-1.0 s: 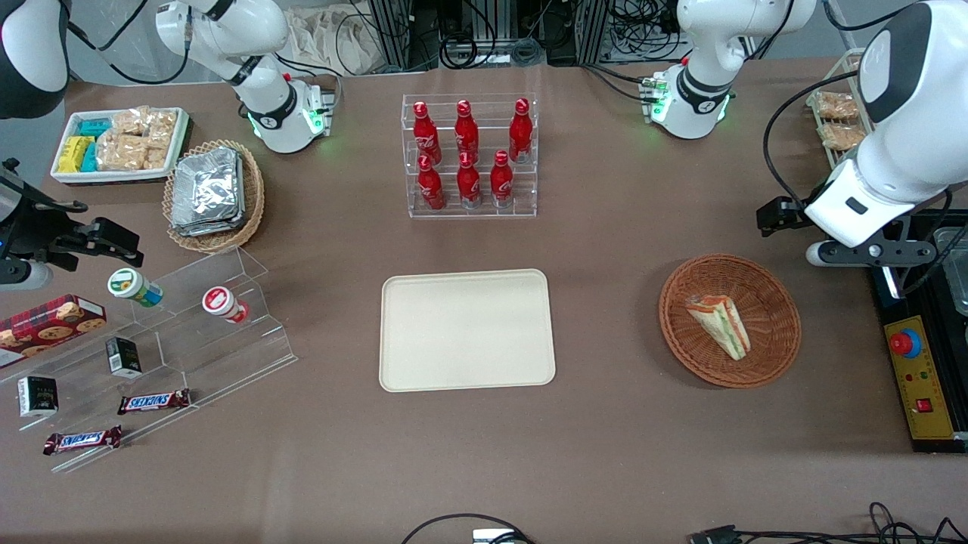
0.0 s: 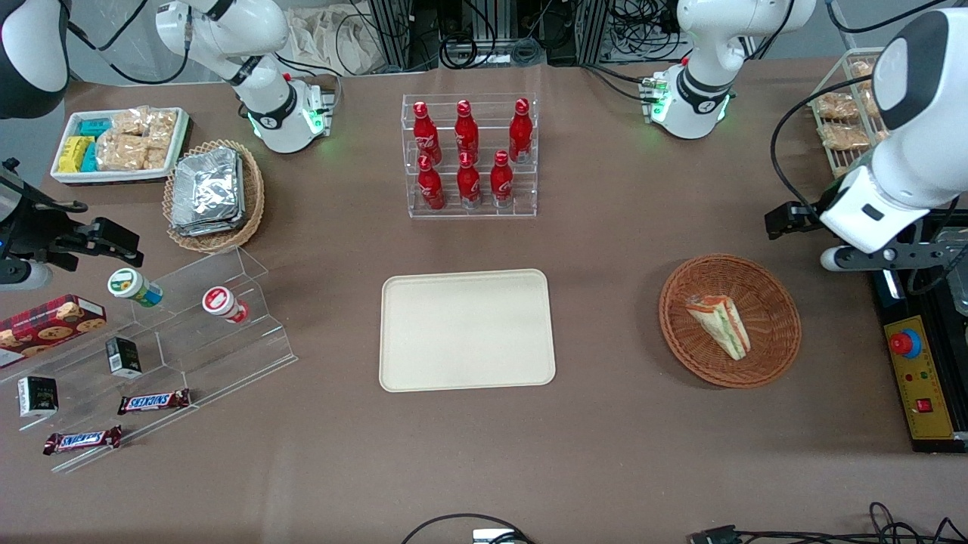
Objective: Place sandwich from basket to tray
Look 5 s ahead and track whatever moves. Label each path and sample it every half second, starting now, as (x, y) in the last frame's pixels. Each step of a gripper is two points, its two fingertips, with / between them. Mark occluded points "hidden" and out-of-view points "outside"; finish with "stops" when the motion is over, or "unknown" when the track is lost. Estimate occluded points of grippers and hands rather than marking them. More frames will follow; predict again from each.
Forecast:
wrapped triangular sandwich: (721, 323) (721, 323) (721, 323) (721, 323) (721, 324) (716, 322) (688, 317) (620, 319) (570, 320) (549, 322) (533, 324)
gripper: (772, 234)/(831, 232) (769, 258)/(817, 247) (734, 305)/(772, 287) (710, 325)/(743, 305) (705, 325)/(732, 308) (712, 319)/(724, 312) (691, 305)/(700, 306) (607, 306)/(616, 307) (544, 304)/(552, 305) (528, 310)/(536, 311) (528, 313)/(545, 317)

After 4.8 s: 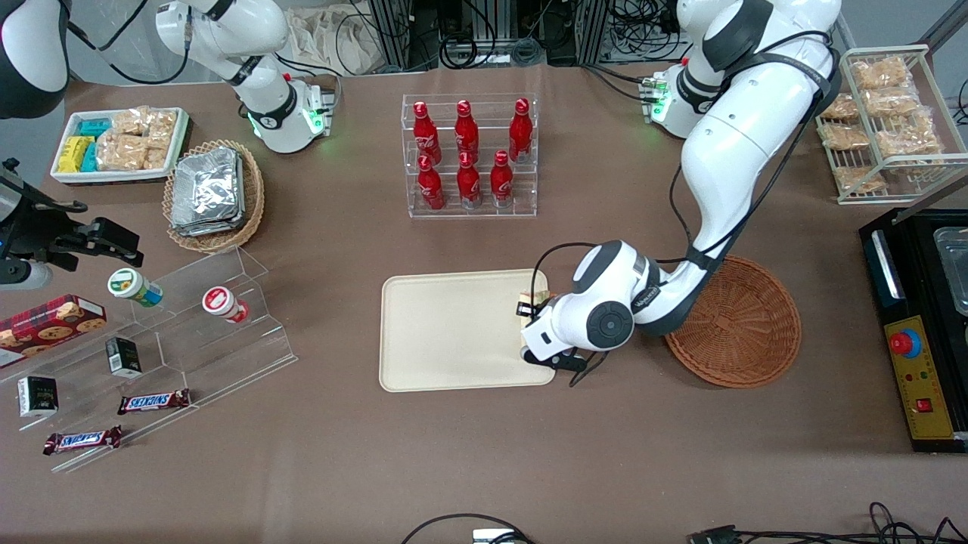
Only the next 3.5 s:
gripper: (530, 312)/(539, 314) (525, 320)/(561, 327) (584, 321)/(631, 326) (699, 262)/(756, 263) (755, 233)/(815, 232) (746, 228)/(804, 226) (752, 222)/(810, 222) (752, 225)/(812, 225)

